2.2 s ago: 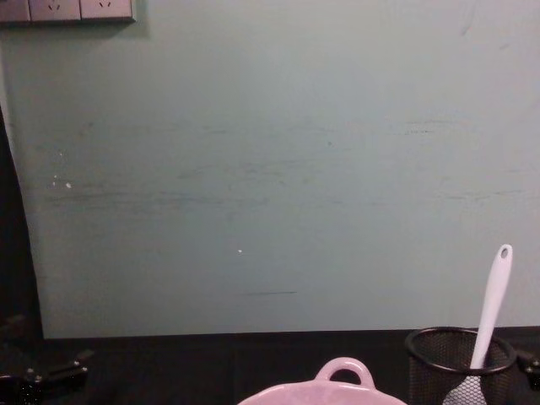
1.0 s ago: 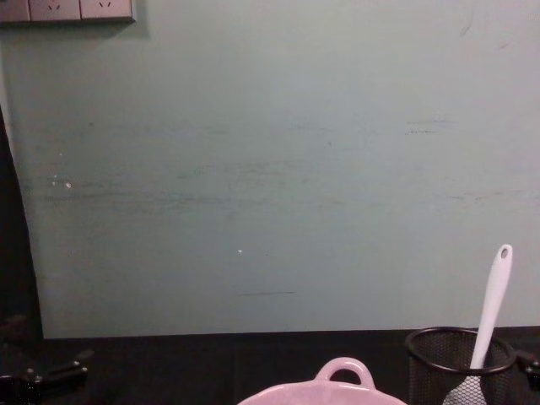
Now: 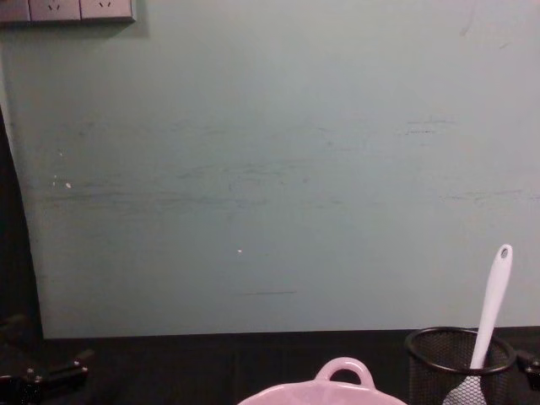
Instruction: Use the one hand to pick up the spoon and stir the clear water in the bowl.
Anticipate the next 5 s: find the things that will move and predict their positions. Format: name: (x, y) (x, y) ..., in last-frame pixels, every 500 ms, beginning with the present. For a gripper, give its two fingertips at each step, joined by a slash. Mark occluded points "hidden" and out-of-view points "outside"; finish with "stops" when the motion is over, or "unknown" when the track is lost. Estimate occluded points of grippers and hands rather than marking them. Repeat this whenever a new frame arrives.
white silicone spatula: (480, 352) (480, 352) (480, 352) (480, 352) (480, 352) (480, 352) (480, 352) (480, 352) (479, 346) (477, 333) (475, 319)
robot's right gripper: (525, 360)/outside (525, 360)/outside (525, 360)/outside (525, 360)/outside outside (528, 281)/outside (500, 258)/(535, 302) (479, 246)/(511, 283) (476, 242)/(504, 273) (481, 247)/(494, 262) (488, 241)/(493, 245)

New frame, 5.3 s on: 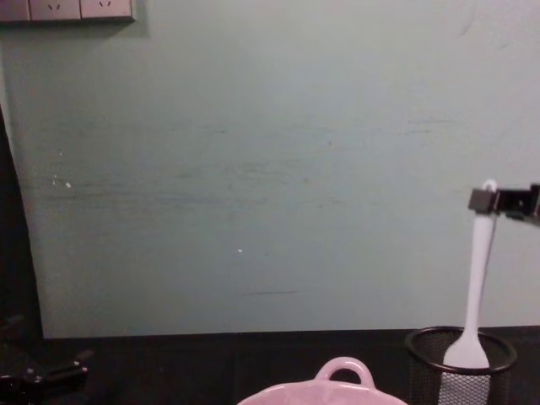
white silicone spatula: (473, 311) (468, 224) (470, 218) (440, 210) (334, 291) (306, 321) (298, 338) (320, 347) (284, 360) (281, 345) (313, 343)
robot's right gripper: (476, 201)/(482, 203) (458, 112)/(463, 112) (459, 105)/(464, 105) (432, 95)/(437, 96) (306, 168)/(312, 168) (263, 252)/(269, 250) (262, 242)/(268, 240) (320, 232)/(326, 230) (254, 254)/(260, 251) (241, 233)/(248, 232) (322, 231)/(328, 230)

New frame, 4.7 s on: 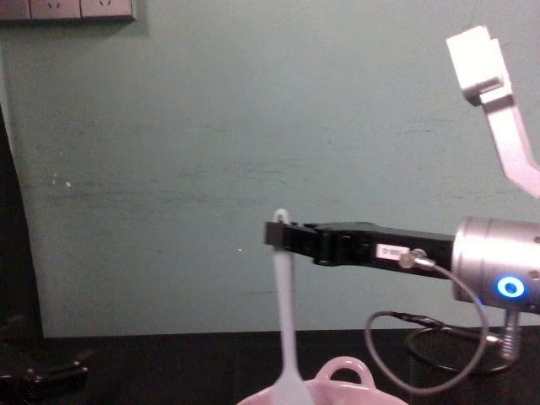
white silicone spatula: (288, 336) (330, 348) (298, 356) (266, 348) (305, 346) (341, 354) (274, 358) (263, 355) (273, 359) (282, 363) (304, 361)
robot's right gripper: (273, 231)/(279, 230) (334, 236)/(340, 234) (274, 251)/(280, 249) (227, 241)/(234, 239) (305, 242)/(312, 241) (318, 246)/(325, 244) (243, 248)/(250, 247) (248, 241)/(254, 240) (321, 233)/(327, 232) (271, 252)/(278, 250) (218, 249)/(226, 247)

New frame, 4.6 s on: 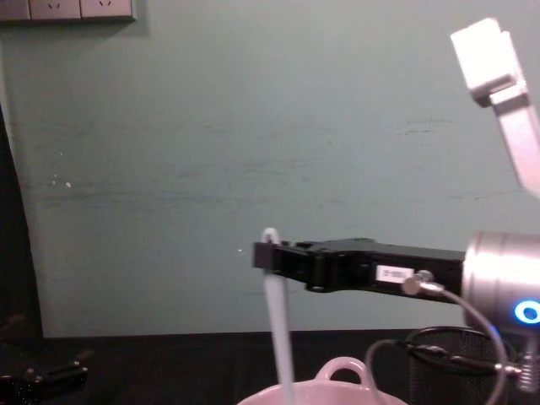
white silicone spatula: (284, 364) (309, 360) (333, 356) (348, 356) (301, 357) (278, 353) (334, 339) (327, 348) (265, 352) (299, 336) (307, 349)
robot's right gripper: (252, 253)/(259, 251) (220, 248)/(227, 246) (300, 239)/(306, 238) (320, 247)/(326, 245) (246, 254)/(253, 252) (253, 245)/(260, 243) (332, 230)/(338, 230) (301, 241)/(308, 239) (230, 242)/(237, 240) (278, 227)/(284, 226) (321, 233)/(328, 232)

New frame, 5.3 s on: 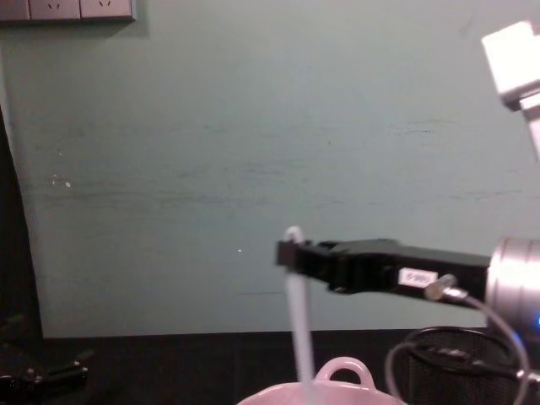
white silicone spatula: (305, 363) (246, 341) (318, 244) (393, 191) (448, 221) (463, 281) (464, 320) (468, 338) (469, 345) (474, 351) (478, 354)
robot's right gripper: (281, 252)/(288, 250) (221, 213)/(228, 212) (289, 95)/(296, 95) (398, 69)/(405, 70) (448, 110)/(455, 110) (464, 178)/(470, 179) (475, 212)/(480, 216) (480, 234)/(485, 237) (479, 243)/(483, 247) (474, 242)/(490, 255) (473, 263)/(511, 282)

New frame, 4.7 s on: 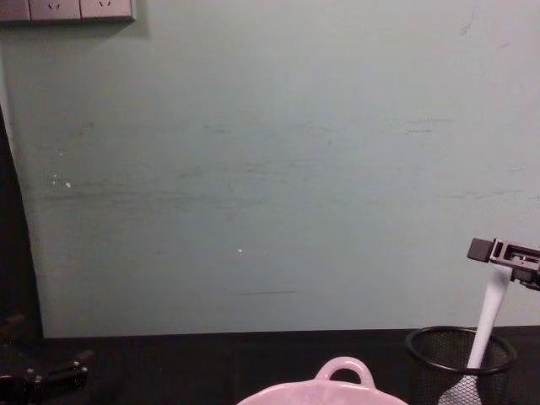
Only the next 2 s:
robot's right gripper: (474, 250)/(499, 267) (481, 275)/(527, 287) outside outside outside

